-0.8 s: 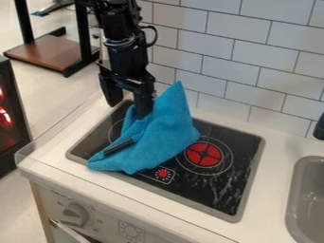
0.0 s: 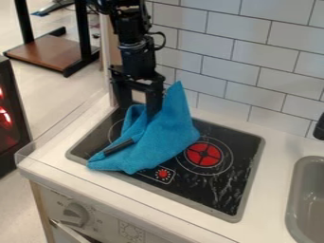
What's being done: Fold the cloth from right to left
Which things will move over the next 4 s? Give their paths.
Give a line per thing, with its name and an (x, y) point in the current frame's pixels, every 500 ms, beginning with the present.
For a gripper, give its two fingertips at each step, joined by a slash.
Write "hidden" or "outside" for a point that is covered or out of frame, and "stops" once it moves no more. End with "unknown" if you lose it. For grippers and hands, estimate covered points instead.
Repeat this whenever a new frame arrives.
blue cloth: (151, 135) (148, 136) (147, 137) (148, 139) (149, 141) (156, 146) (160, 150) (161, 151) (158, 147)
black robot gripper: (125, 113)/(153, 120) (130, 119)/(148, 124) (138, 123)/(149, 128) (150, 126)/(159, 131) (161, 129)/(169, 134) (182, 165)/(189, 172) (193, 192)/(199, 201) (193, 191)/(207, 209) (187, 176)/(214, 203)

